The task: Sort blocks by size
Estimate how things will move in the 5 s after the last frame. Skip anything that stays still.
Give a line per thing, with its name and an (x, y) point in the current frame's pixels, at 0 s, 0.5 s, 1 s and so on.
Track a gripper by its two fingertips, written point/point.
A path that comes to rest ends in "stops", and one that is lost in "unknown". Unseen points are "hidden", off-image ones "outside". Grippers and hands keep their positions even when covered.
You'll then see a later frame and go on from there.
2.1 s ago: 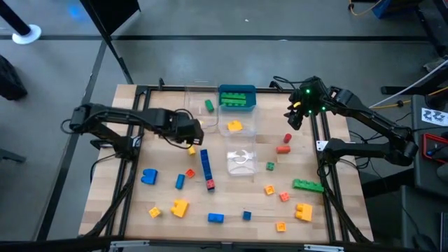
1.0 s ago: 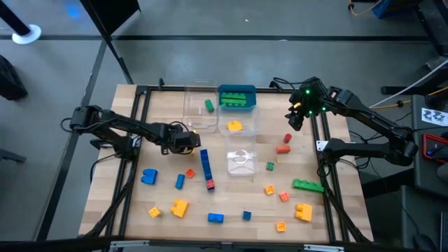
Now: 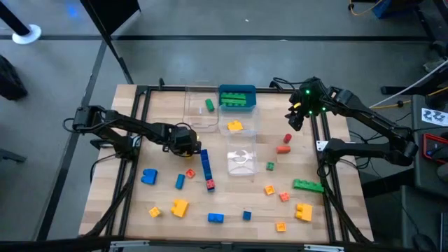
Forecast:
yellow cylinder block: (189, 151) (193, 144) (196, 136) hidden hidden hidden hidden (210, 113) stops
robot's left gripper: (187, 153)/(192, 153) (189, 157)/(193, 157) (197, 131)/(200, 131) (196, 104)/(201, 106) (196, 100)/(203, 104) (209, 115)/(212, 122) (211, 150)/(209, 159) (206, 158)/(205, 167) (207, 159)/(207, 168) (206, 160)/(206, 169) (206, 163)/(206, 166)

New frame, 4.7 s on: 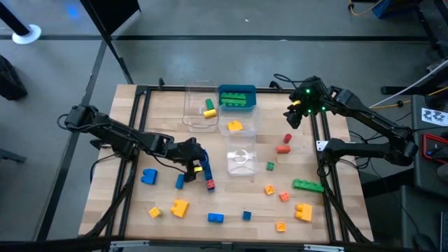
large blue curved block: (204, 155) (206, 156) (207, 151) (207, 131) (213, 112) (227, 116) (228, 122) stops
robot's left gripper: (206, 161)/(206, 169) (206, 164)/(206, 165) (208, 160)/(208, 160) (208, 133)/(208, 133) (216, 115)/(216, 116) (229, 119)/(230, 120) (235, 117)/(237, 122) stops
robot's right gripper: (283, 114)/(287, 109) (283, 114)/(287, 109) (283, 114)/(287, 109) (284, 115)/(288, 109) (284, 115)/(288, 109) (284, 115)/(288, 110) (286, 121)/(290, 116) (289, 131)/(293, 126) (285, 135)/(289, 130) (285, 137)/(289, 131) (287, 141)/(291, 135)

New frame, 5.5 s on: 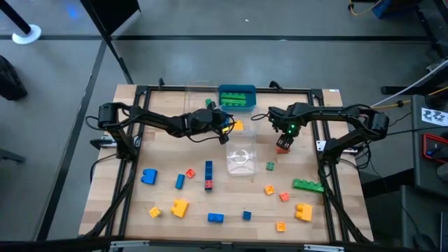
red cylinder block: hidden hidden (251, 106) (240, 112) (225, 119) (211, 127) (207, 128) stops
blue cylinder block: (180, 181) (180, 181) (180, 181) (180, 181) (180, 181) (180, 181) (180, 181) hidden hidden hidden (202, 117)
robot's left gripper: (234, 116)/(236, 122) (232, 108)/(235, 114) (218, 110)/(220, 116) (193, 127)/(196, 132) (183, 158)/(187, 161) (178, 178)/(183, 180) (177, 183)/(182, 185) (177, 182)/(182, 185) (181, 177)/(185, 180) (186, 168)/(190, 171) (200, 126)/(203, 129)
robot's right gripper: (287, 141)/(290, 136) (285, 139)/(287, 134) (260, 114)/(262, 109) (227, 103)/(228, 98) (210, 103)/(211, 98) (208, 106)/(209, 98) (208, 105)/(210, 96) (215, 100)/(216, 90) (237, 103)/(239, 93) (261, 118)/(264, 109) (278, 132)/(282, 124)

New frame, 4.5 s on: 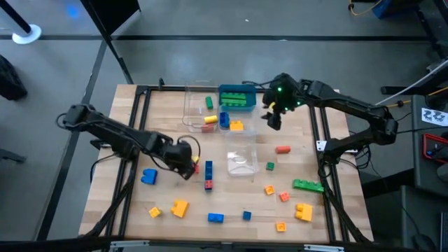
blue cylinder block: hidden (202, 117) hidden (200, 94) stops
robot's left gripper: (186, 168)/(190, 171) (200, 126)/(203, 129) (200, 107)/(204, 112) (199, 105)/(203, 110) (201, 109)/(205, 114) (204, 116)/(208, 120) (204, 117)/(209, 122) (204, 117)/(209, 122) (205, 115)/(209, 120) (199, 138)/(201, 145) (191, 156)/(192, 163)
robot's right gripper: (261, 118)/(264, 109) (278, 132)/(282, 124) (277, 148)/(279, 139) (276, 158)/(280, 149) (272, 169)/(275, 159) (273, 173)/(274, 163) (270, 171)/(271, 161) (269, 173)/(271, 163) (274, 172)/(275, 165) (258, 164)/(257, 156) (241, 160)/(240, 151)

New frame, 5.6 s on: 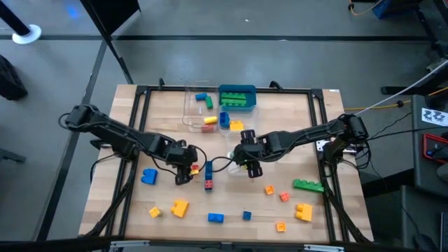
small red-orange brick: (195, 169) hidden hidden hidden (216, 162) (237, 154) (235, 152) (234, 154) (234, 157) hidden hidden
robot's left gripper: (192, 163)/(193, 171) (196, 167)/(196, 175) (196, 167)/(196, 174) (193, 168)/(193, 171) (218, 162)/(218, 166) (238, 154)/(239, 158) (236, 149)/(239, 155) (236, 152)/(239, 156) (236, 158)/(238, 165) (240, 153)/(241, 162) (238, 153)/(239, 162)
robot's right gripper: (243, 161)/(241, 149) (255, 159)/(253, 148) (261, 162)/(260, 151) (271, 170)/(270, 158) (273, 192)/(271, 179) (272, 200)/(271, 187) (275, 208)/(273, 195) (260, 179)/(257, 168) (238, 152)/(240, 141) (234, 155)/(235, 143) (245, 155)/(245, 144)

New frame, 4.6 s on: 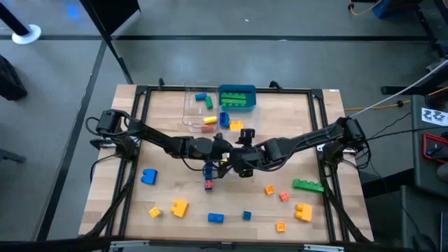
robot's left gripper: (240, 153)/(241, 161) (237, 154)/(238, 162) (225, 168)/(225, 176) (214, 179)/(214, 187) (212, 176)/(212, 187) (210, 178)/(210, 190) (211, 176)/(211, 188) (210, 178)/(210, 191) stops
robot's right gripper: (236, 154)/(237, 143) (248, 155)/(247, 144) (255, 168)/(253, 157) (268, 180)/(266, 168) (271, 185)/(270, 173) stops

